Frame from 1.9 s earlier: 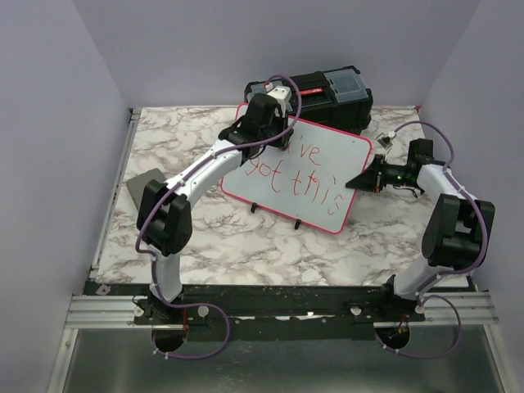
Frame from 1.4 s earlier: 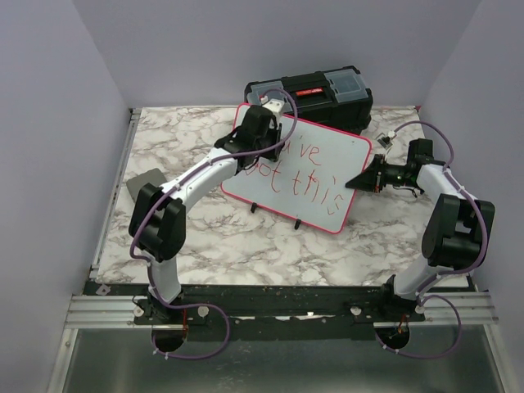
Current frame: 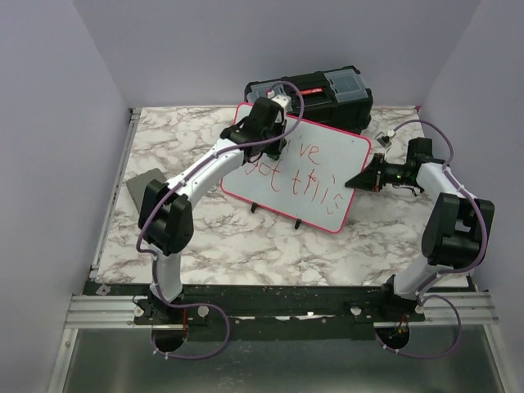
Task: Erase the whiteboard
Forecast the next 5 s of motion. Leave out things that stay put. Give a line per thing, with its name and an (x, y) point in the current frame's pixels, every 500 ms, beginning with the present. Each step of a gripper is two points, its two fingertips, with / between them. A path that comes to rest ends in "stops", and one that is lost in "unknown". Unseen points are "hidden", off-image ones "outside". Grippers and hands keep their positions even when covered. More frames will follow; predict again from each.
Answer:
green and black eraser: (274, 151) (274, 151) (276, 150) (279, 152) (280, 154) (282, 153) (281, 160) (287, 149) (285, 144) (289, 154) (293, 162)
robot's left gripper: (277, 146)/(280, 146) (278, 138)/(281, 139) (279, 150)/(281, 151) (286, 142)/(288, 142) (284, 154)/(286, 154) (288, 146)/(290, 146) (285, 158)/(287, 158) (290, 143)/(292, 144) (287, 141)/(289, 141) (279, 147)/(281, 147) (296, 158)/(299, 158)

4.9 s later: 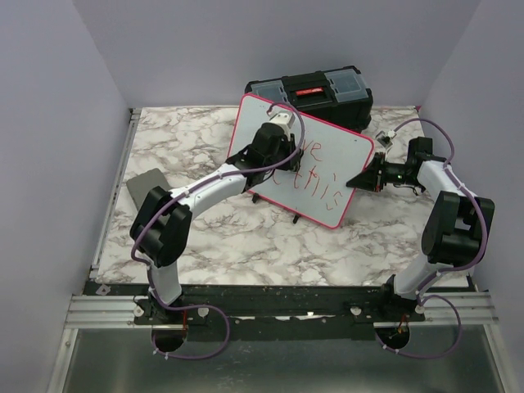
green and black eraser: (293, 162) (275, 145) (279, 142) (296, 147) hidden hidden hidden hidden hidden hidden (293, 161)
robot's left gripper: (296, 156)/(298, 157) (273, 138)/(276, 138) (288, 131)/(290, 132) (296, 144)/(298, 145) (287, 128)/(290, 129) (300, 132)/(303, 133) (299, 136)/(301, 137) (302, 125)/(305, 126) (297, 150)/(299, 151) (298, 126)/(301, 127) (296, 157)/(298, 158)

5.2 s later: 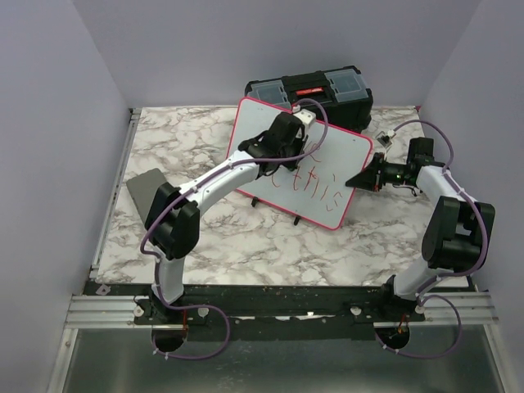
green and black eraser: (293, 161) (299, 145) (295, 160) (295, 161) (290, 160) (294, 150) (299, 169) (296, 145) (296, 159) stops
robot's left gripper: (295, 156)/(298, 157) (304, 137)/(307, 138) (299, 157)/(301, 158) (300, 154)/(302, 155) (296, 158)/(298, 159) (295, 134)/(297, 134) (301, 165)/(304, 166) (298, 141)/(300, 142) (301, 153)/(303, 154) (304, 148)/(306, 149) (305, 152)/(307, 153)

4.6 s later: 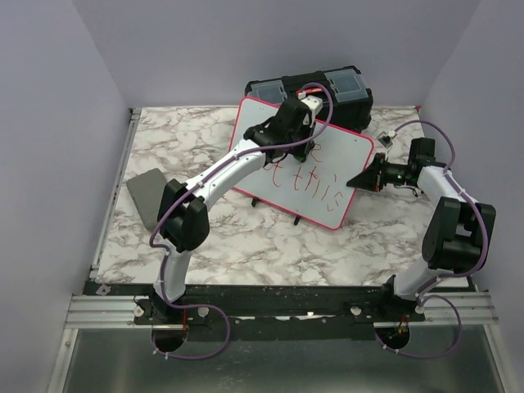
green and black eraser: (301, 153) (299, 159) (307, 142) (306, 144) (305, 147) (306, 149) (307, 145) (308, 140) (306, 161) (309, 141) (312, 145)
robot's left gripper: (305, 147)/(307, 147) (304, 152)/(306, 153) (311, 135)/(313, 136) (304, 152)/(306, 153) (307, 143)/(309, 144) (310, 142)/(312, 143) (301, 151)/(303, 152) (313, 133)/(315, 134) (310, 159)/(312, 160) (312, 134)/(314, 135) (313, 157)/(315, 158)

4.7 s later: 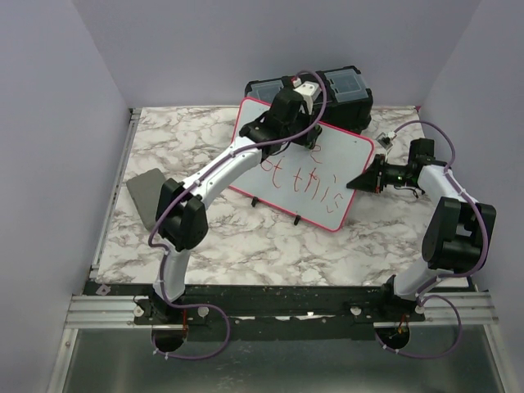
green and black eraser: (309, 138) (313, 150) (314, 161) (313, 169) (316, 152) (314, 165) (318, 161) (318, 163) (324, 180) (301, 171) (306, 164)
robot's left gripper: (314, 135)/(316, 135) (313, 162)/(315, 163) (318, 139)/(320, 140) (317, 166)/(319, 167) (320, 148)/(322, 148) (318, 161)/(321, 162) (321, 157)/(324, 158) (319, 153)/(321, 154) (327, 177)/(329, 178) (304, 166)/(306, 167) (310, 160)/(312, 160)

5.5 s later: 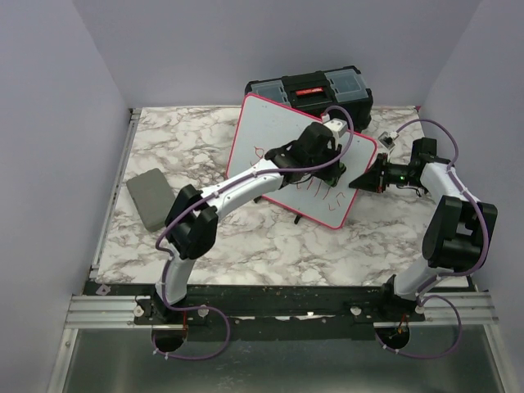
green and black eraser: (333, 174) (332, 189) (325, 174) (328, 174) (333, 190) (302, 162) (274, 155) (248, 153) (249, 151) (256, 148) (249, 154)
robot's left gripper: (338, 172)/(340, 173) (334, 191)/(336, 192) (324, 163)/(326, 164) (335, 173)/(337, 174) (336, 186)/(338, 187) (304, 156)/(306, 157) (264, 136)/(266, 136) (246, 144)/(248, 144) (255, 152)/(257, 152) (258, 144)/(260, 144) (255, 158)/(257, 158)

